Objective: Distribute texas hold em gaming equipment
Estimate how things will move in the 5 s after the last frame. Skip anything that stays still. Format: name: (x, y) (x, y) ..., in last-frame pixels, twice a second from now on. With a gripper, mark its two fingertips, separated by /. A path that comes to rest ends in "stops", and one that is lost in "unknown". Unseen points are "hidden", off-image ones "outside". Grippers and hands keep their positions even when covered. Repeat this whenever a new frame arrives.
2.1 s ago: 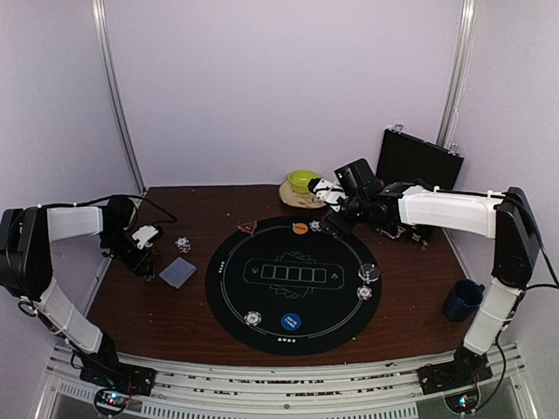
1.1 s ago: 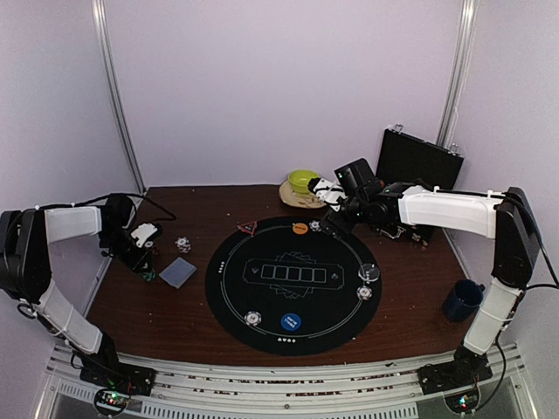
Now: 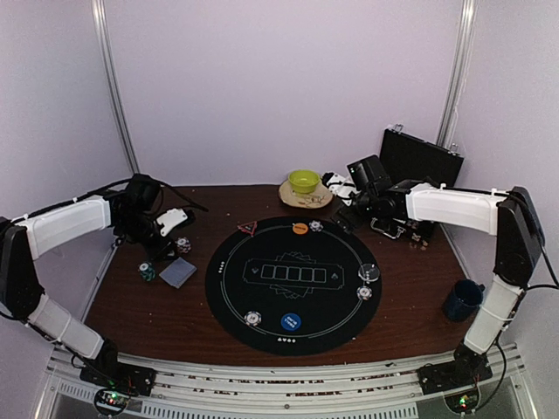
green poker chip: (171, 254) (217, 276) (262, 299) (275, 311) (276, 312) (262, 310) (234, 320) stops
left gripper: (168, 259)/(176, 251) (214, 281)/(221, 272) (259, 304)/(265, 295) (272, 317)/(278, 306) (272, 317)/(279, 306) (258, 315)/(264, 305) (230, 324)/(236, 315) (228, 326)/(235, 312) (180, 289)/(190, 277) (145, 267)/(157, 256) (143, 272)/(154, 262)
right gripper: (333, 221)/(346, 231) (340, 218)/(353, 229) (350, 213)/(363, 224) stops

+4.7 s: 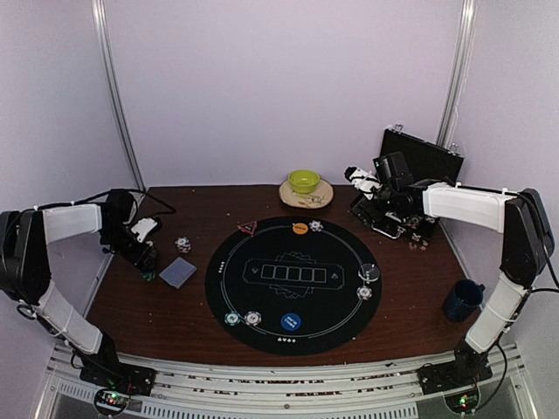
green poker chip: (145, 267) (145, 267) (145, 267) (145, 267) (145, 266) (145, 266) (156, 264) (183, 270) (229, 300) (236, 310) (234, 314)
left gripper: (143, 271)/(155, 260) (142, 273)/(153, 264) (142, 272)/(151, 264) (141, 271)/(150, 264) (141, 271)/(150, 263) (141, 270)/(149, 262) (151, 269)/(160, 261) (179, 275)/(187, 267) (225, 306)/(232, 296) (232, 315)/(239, 305) (230, 320)/(237, 309)

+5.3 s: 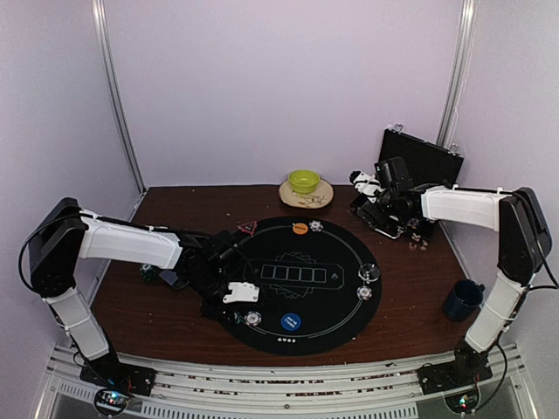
green poker chip: (146, 267) (146, 267) hidden hidden hidden hidden (146, 267) (146, 267) (146, 267) (168, 259) (210, 244)
left gripper: (229, 322)/(235, 312) (224, 324)/(232, 309) (218, 318)/(224, 303) (185, 297)/(193, 283) (158, 285)/(169, 272) (146, 279)/(158, 267) (144, 276)/(155, 265) (143, 274)/(152, 264) (142, 273)/(151, 264) (164, 264)/(172, 255) (206, 249)/(213, 240)
right gripper: (356, 212)/(369, 223) (356, 212)/(369, 223) (356, 212)/(369, 223) (354, 215)/(367, 225) (350, 218)/(363, 228) (348, 219)/(362, 230) (348, 219)/(362, 230) (348, 219)/(361, 230) (348, 220)/(361, 230) (356, 217)/(369, 227) (371, 211)/(384, 222)

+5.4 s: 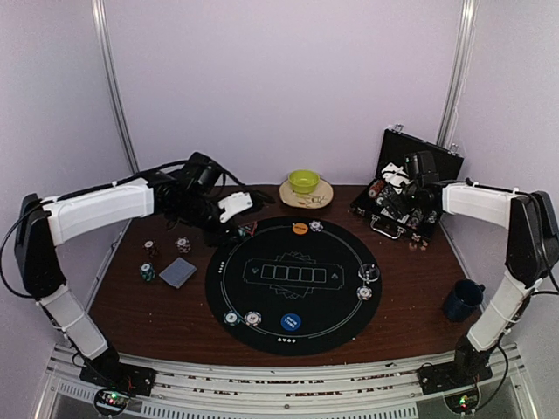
green poker chip: (240, 232) (320, 284) (344, 299) (352, 305) (360, 311) stops
left gripper: (237, 238)/(244, 229) (318, 290)/(322, 280) (342, 306)/(345, 295) (350, 311)/(354, 300) (359, 317)/(362, 305) (360, 318)/(363, 306) (360, 319)/(364, 304) (352, 323)/(355, 307) (285, 302)/(291, 288) (215, 280)/(224, 268) (153, 263)/(165, 252)
right gripper: (382, 207)/(395, 217) (395, 199)/(408, 209) (397, 198)/(410, 208) (397, 198)/(410, 208) (397, 198)/(410, 209) (396, 198)/(409, 209) (396, 198)/(409, 209) (395, 198)/(408, 209) (389, 201)/(402, 212) (382, 204)/(395, 215) (376, 207)/(389, 218)

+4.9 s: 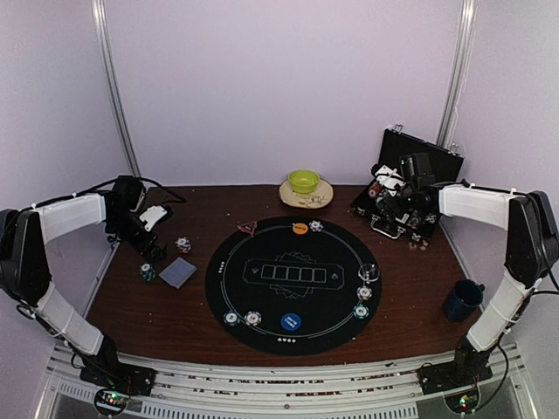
green poker chip: (146, 268) (146, 268) (146, 268) (146, 268) (145, 264) (170, 242) (247, 229) (309, 244) (319, 254) stops
left gripper: (154, 261)/(166, 251) (148, 273)/(160, 262) (145, 276)/(156, 265) (143, 274)/(153, 265) (140, 268)/(150, 261) (166, 247)/(176, 239) (243, 234)/(251, 226) (304, 248)/(313, 240) (315, 259)/(324, 250) (313, 263)/(327, 251) (269, 236)/(282, 225)
right gripper: (376, 207)/(390, 217) (373, 208)/(386, 219) (372, 209)/(385, 220) (372, 209)/(385, 220) (372, 209)/(385, 220) (372, 209)/(385, 220) (374, 210)/(387, 220) (376, 211)/(389, 222) (376, 211)/(390, 222) (376, 211)/(390, 222) (358, 200)/(371, 210)

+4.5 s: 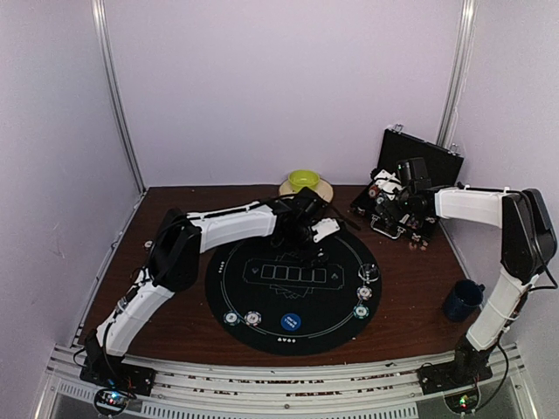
green poker chip: (319, 257) (319, 257) (319, 257) (319, 257) (319, 257) (319, 257) (319, 257) (319, 255) (320, 251) (325, 238) (330, 224)
left gripper: (313, 263)/(327, 251) (263, 236)/(275, 225) (170, 243)/(183, 232) (170, 248)/(184, 237) (170, 244)/(183, 233) stops
right gripper: (376, 211)/(390, 222) (355, 202)/(368, 213) (310, 239)/(325, 248) (313, 253)/(329, 261) (312, 255)/(329, 262) (313, 255)/(327, 262) (314, 254)/(325, 260) (314, 252)/(325, 258) (315, 248)/(326, 254) (319, 235)/(330, 242) (324, 221)/(335, 228)

